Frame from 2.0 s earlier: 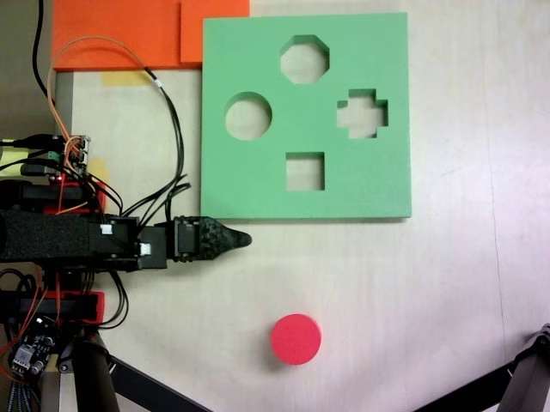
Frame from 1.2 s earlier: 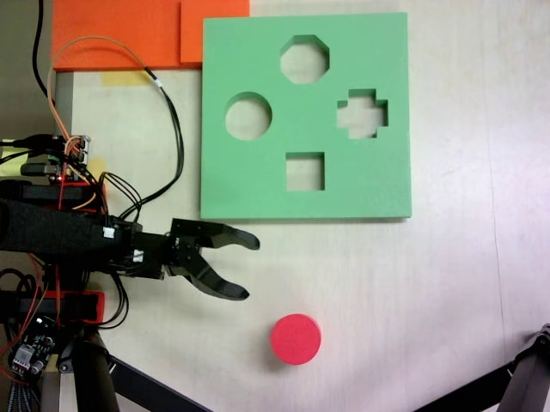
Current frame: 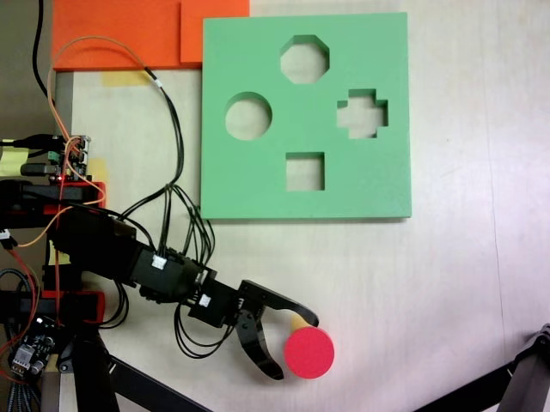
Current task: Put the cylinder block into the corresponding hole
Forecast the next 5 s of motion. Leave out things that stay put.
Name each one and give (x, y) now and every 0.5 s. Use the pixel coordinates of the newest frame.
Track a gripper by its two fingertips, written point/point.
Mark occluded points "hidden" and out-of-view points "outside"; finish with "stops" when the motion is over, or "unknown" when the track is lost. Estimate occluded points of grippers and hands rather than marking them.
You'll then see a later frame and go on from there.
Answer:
red cylinder block: (309, 352) (308, 355) (318, 345) (313, 239) (308, 134) (298, 43) (256, 82) (243, 100) (239, 104) (235, 108) (235, 109)
black robot gripper: (316, 324)/(281, 378) (333, 337)/(297, 391) (342, 327)/(311, 379) (324, 218)/(318, 269) (306, 109)/(326, 158) (287, 16)/(327, 49) (243, 57)/(284, 101) (231, 74)/(272, 118) (226, 78)/(267, 122) (221, 83)/(263, 127) (219, 86)/(261, 130)

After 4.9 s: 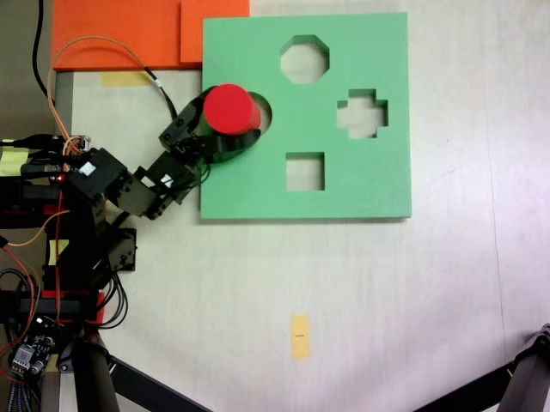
red cylinder block: (232, 111) (245, 103) (257, 94) (256, 98) (258, 99) (258, 99) (243, 111) (242, 115) (232, 111) (249, 105) (248, 108)
black robot gripper: (217, 87)/(260, 131) (228, 83)/(265, 123) (238, 80)/(271, 114) (236, 84)/(270, 119) (239, 84)/(276, 128) (244, 85)/(283, 130) (230, 105)/(271, 139) (227, 106)/(274, 139) (218, 95)/(265, 132) (241, 79)/(280, 126) (248, 120)/(279, 153)

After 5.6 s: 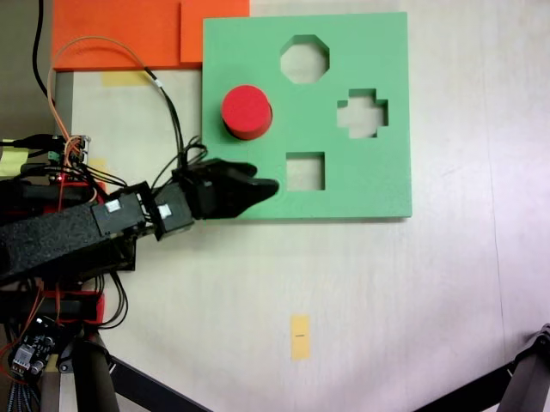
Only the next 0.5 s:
black robot gripper: (256, 170)/(278, 185) (251, 251)/(256, 251)

